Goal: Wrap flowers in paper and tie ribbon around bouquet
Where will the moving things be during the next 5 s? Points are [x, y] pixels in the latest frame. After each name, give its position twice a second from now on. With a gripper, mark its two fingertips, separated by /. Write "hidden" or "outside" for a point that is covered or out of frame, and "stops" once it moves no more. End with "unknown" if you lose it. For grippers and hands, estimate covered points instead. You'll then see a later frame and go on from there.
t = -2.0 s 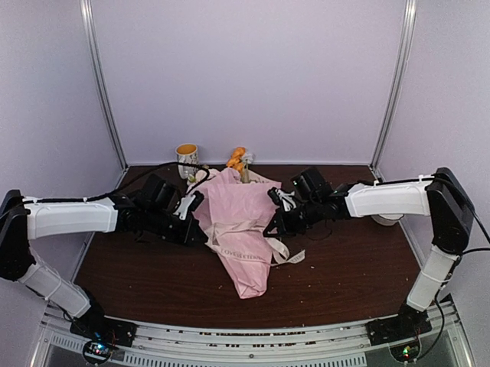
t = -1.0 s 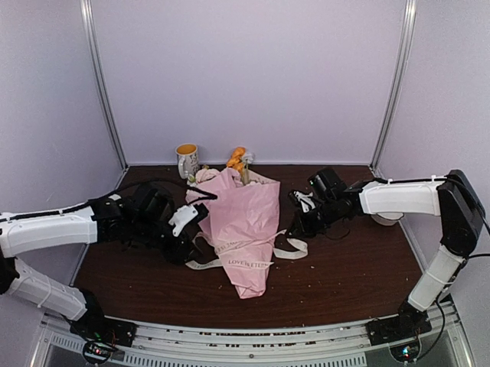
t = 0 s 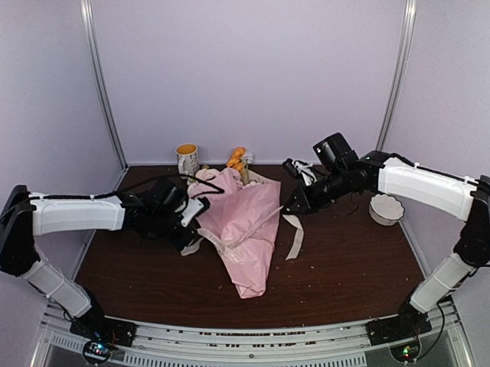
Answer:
flower bouquet in pink paper: [239, 217] [242, 214] [239, 213] [243, 206] stops
cream printed ribbon: [242, 238] [232, 220] [242, 217] [252, 230] [252, 234] [251, 238] [243, 240] [234, 241] [233, 241] [228, 242] [222, 244]
robot's left gripper: [193, 236]/[193, 236] [170, 213]/[170, 213] [146, 227]/[146, 227] [131, 233]/[131, 233] [123, 237]/[123, 236] [121, 243]/[123, 241] [137, 202]/[159, 202] [274, 189]/[294, 215] [274, 208]/[283, 229] [248, 205]/[248, 205] [254, 205]/[264, 217]
robot's right gripper: [282, 212]/[283, 212] [246, 170]/[246, 170] [300, 177]/[300, 177] [363, 212]/[363, 212] [373, 227]/[374, 227] [368, 228]/[369, 228] [349, 216]/[350, 216] [328, 222]/[329, 222] [324, 223]/[325, 223] [300, 229]/[300, 229] [284, 230]/[285, 230]

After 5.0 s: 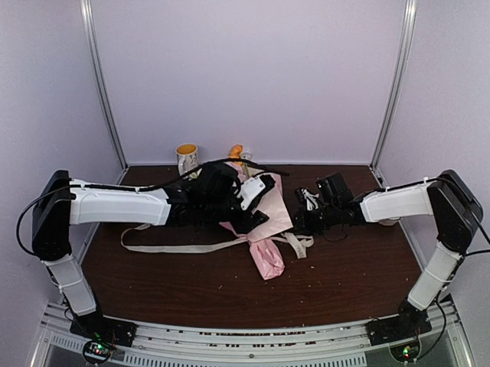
cream printed ribbon: [222, 244] [219, 243] [217, 243] [217, 242] [213, 244] [207, 246] [210, 243] [212, 239] [215, 236] stops
robot's left gripper: [257, 205]/[267, 219] [249, 200]/[264, 224] [232, 199]/[249, 216] [224, 193]/[242, 205] [223, 199]/[224, 199] [213, 216]/[213, 216] [205, 216]/[209, 216] [187, 194]/[202, 196] [250, 171]/[260, 197] [264, 182]/[264, 182] [260, 170]/[260, 170]
robot's right gripper: [283, 230]/[284, 230] [249, 206]/[249, 206] [239, 215]/[239, 215] [236, 214]/[236, 214] [237, 223]/[237, 223] [258, 260]/[258, 260] [270, 247]/[271, 247] [276, 207]/[276, 207] [266, 184]/[267, 184] [266, 182]/[268, 181] [257, 202]/[266, 196]

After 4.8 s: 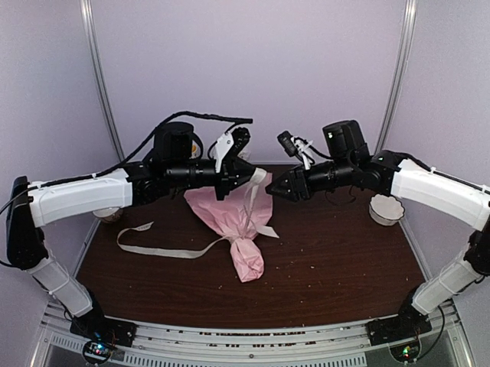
cream printed ribbon: [215, 234] [220, 233] [219, 233] [223, 230] [225, 226] [226, 226] [238, 233] [251, 239] [258, 242] [258, 241] [253, 241]
robot's left gripper: [261, 173]/[261, 173] [259, 172]/[259, 172] [241, 168]/[249, 182] [190, 228]/[210, 248] [196, 234]/[215, 253] [208, 237]/[216, 246] [198, 240]/[198, 241] [185, 247]/[186, 247] [177, 247]/[177, 247] [197, 237]/[197, 237] [226, 219]/[226, 219]
robot's right gripper: [266, 191]/[274, 186] [245, 199]/[253, 193] [247, 191]/[247, 191] [245, 193]/[246, 192] [243, 181]/[243, 180] [242, 179]/[242, 178] [293, 190]/[294, 190] [333, 232]/[334, 233] [344, 235]/[345, 236] [342, 213]/[358, 220] [249, 203]/[260, 200]

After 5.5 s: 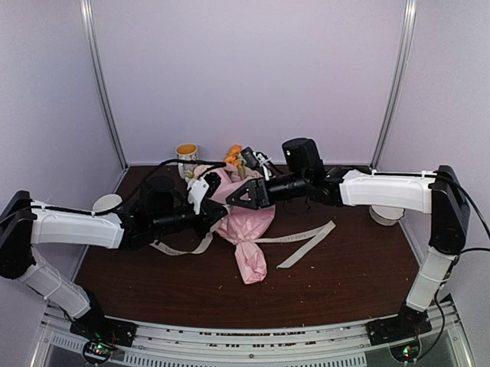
cream printed ribbon: [251, 240] [251, 240] [251, 240] [251, 240] [251, 240] [251, 240] [251, 240] [251, 240] [251, 240] [242, 238] [203, 221]
robot's left gripper: [229, 209]/[229, 209] [231, 210]/[231, 210] [232, 211]/[232, 211] [232, 211]/[232, 212] [220, 215]/[234, 238] [234, 217]/[235, 219] [235, 219]/[235, 219] [235, 220]/[235, 220] [235, 220]/[235, 220] [236, 221]/[236, 221] [234, 236]/[234, 236]
robot's right gripper: [227, 201]/[235, 200] [226, 206]/[232, 205] [229, 207]/[235, 206] [230, 206]/[231, 206] [230, 205]/[230, 205] [231, 206]/[231, 206] [305, 205]/[321, 208] [319, 231]/[337, 232] [327, 229]/[328, 229] [304, 202]/[305, 202] [180, 160]/[181, 160]

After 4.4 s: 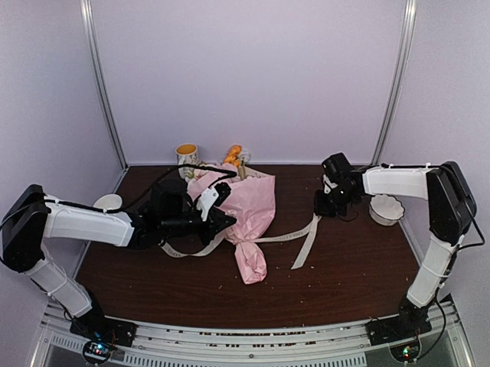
cream printed ribbon: [248, 240] [206, 222] [203, 231] [206, 239] [208, 244] [209, 245] [210, 246] [210, 246] [213, 247] [220, 245] [231, 256]
robot's left gripper: [235, 220]/[235, 221] [235, 236]/[235, 236] [233, 238]/[233, 238] [235, 232]/[236, 232] [235, 232]/[235, 232] [235, 230]/[237, 234] [194, 210]/[208, 221] [183, 226]/[197, 229] [184, 235]/[185, 235] [217, 250]/[217, 251] [299, 242]/[299, 247]
robot's right gripper: [315, 213]/[316, 213] [183, 146]/[184, 146] [188, 183]/[205, 183] [232, 202]/[242, 200] [227, 223]/[236, 220] [228, 224]/[229, 223] [232, 221]/[233, 221] [233, 221]/[234, 220] [235, 220]/[236, 220] [233, 208]/[234, 208] [233, 212]/[233, 211]

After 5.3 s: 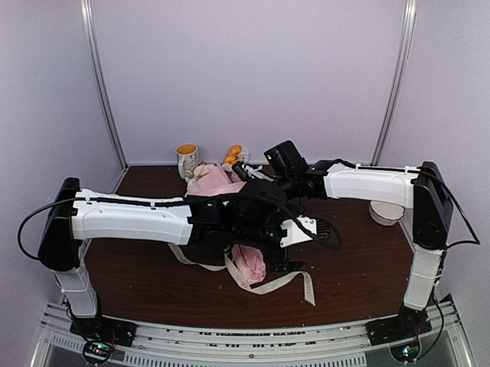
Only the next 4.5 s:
cream printed ribbon: [239, 265] [239, 265] [240, 265] [240, 265] [240, 267] [239, 267] [238, 265] [236, 257] [243, 254] [246, 254]
robot's left gripper: [304, 224]/[306, 263] [218, 183]/[232, 199] [223, 210]/[235, 222] [230, 217]/[230, 218] [222, 227]/[222, 227] [219, 226]/[219, 226] [219, 227]/[219, 228] [219, 230]/[219, 231] [218, 234]/[218, 234] [200, 233]/[215, 243]
robot's right gripper: [233, 212]/[233, 212] [234, 217]/[234, 217] [225, 208]/[225, 208] [229, 213]/[237, 212] [210, 278]/[223, 265] [228, 292]/[235, 282] [233, 266]/[233, 265] [264, 242]/[265, 241] [283, 228]/[283, 228] [271, 229]/[272, 229]

